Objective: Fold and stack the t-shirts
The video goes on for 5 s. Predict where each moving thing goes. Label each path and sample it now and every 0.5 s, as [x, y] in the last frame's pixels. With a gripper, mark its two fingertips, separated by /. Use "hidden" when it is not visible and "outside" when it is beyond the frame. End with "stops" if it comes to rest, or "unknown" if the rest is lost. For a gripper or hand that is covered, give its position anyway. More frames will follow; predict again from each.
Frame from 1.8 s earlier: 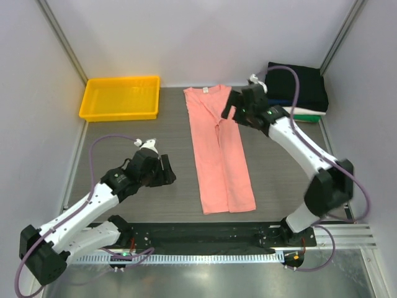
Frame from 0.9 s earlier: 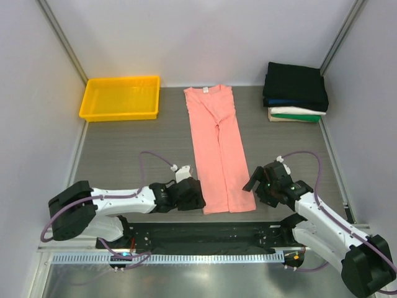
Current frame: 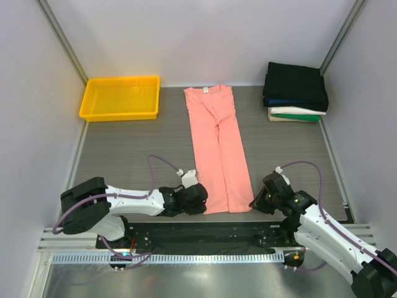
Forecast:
salmon pink t-shirt: [219, 150] [216, 144] [214, 135] [213, 131] [213, 129] [213, 129] [213, 129] [213, 129] [213, 129] [214, 139] [214, 154]
robot's left gripper: [206, 207]/[206, 207] [203, 195]/[203, 195] [187, 158]/[187, 158] [192, 140]/[192, 140] [189, 129]/[195, 127] [179, 140]/[187, 137] [184, 170]/[195, 165] [189, 171]/[200, 166] [194, 171]/[201, 167] [199, 170]/[199, 170] [203, 195]/[203, 195]
robot's right gripper: [251, 206]/[251, 206] [247, 187]/[247, 187] [240, 150]/[240, 150] [241, 137]/[241, 137] [233, 121]/[243, 126] [243, 133]/[256, 140] [239, 159]/[253, 165] [237, 161]/[246, 166] [240, 165]/[241, 165] [241, 167]/[242, 167] [254, 176]/[255, 176]

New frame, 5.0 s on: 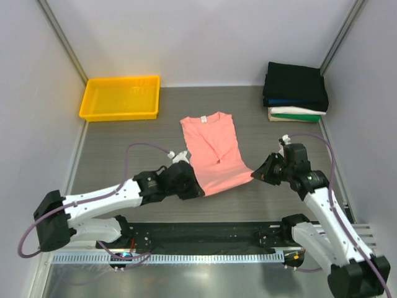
salmon pink t-shirt: [214, 154] [216, 163] [218, 161] [214, 151] [214, 151] [204, 153] [203, 153] [203, 153] [196, 157] [235, 126] [261, 99]
robot's left gripper: [203, 193]/[203, 193] [203, 195]/[203, 195] [191, 160]/[191, 160] [179, 134]/[187, 129] [168, 143]/[181, 136] [166, 159]/[178, 153] [153, 160]/[167, 155] [144, 169]/[159, 164] [139, 173]/[154, 169] [134, 171]/[150, 166] [134, 171]/[150, 166]
robot's right gripper: [253, 174]/[254, 174] [261, 174]/[261, 175] [249, 144]/[250, 144] [228, 113]/[239, 118] [233, 136]/[248, 143] [212, 159]/[229, 164] [231, 144]/[247, 151] [214, 138]/[226, 143] [215, 147]/[216, 147] [247, 108]/[247, 108] [270, 78]/[270, 78]

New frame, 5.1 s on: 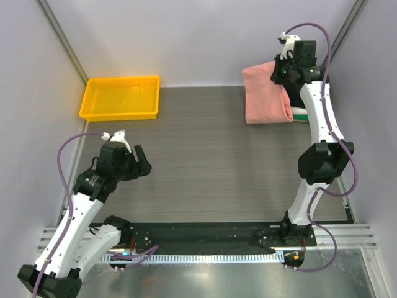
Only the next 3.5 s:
salmon pink t-shirt: [267, 93] [281, 82] [288, 78] [292, 75] [294, 75] stops
robot's left gripper: [134, 171]/[150, 166] [135, 171]/[151, 167] [135, 171]/[151, 167] [135, 171]/[151, 167] [135, 172]/[150, 167] [134, 172]/[150, 167] [133, 170]/[149, 166] [120, 168]/[139, 162]
robot's right gripper: [274, 77]/[275, 77] [296, 60]/[297, 59] [302, 59]/[303, 59] [311, 58]/[312, 58] [312, 64]/[313, 64] [319, 62]/[338, 66] [343, 16]/[366, 29] [256, 131]/[272, 135]

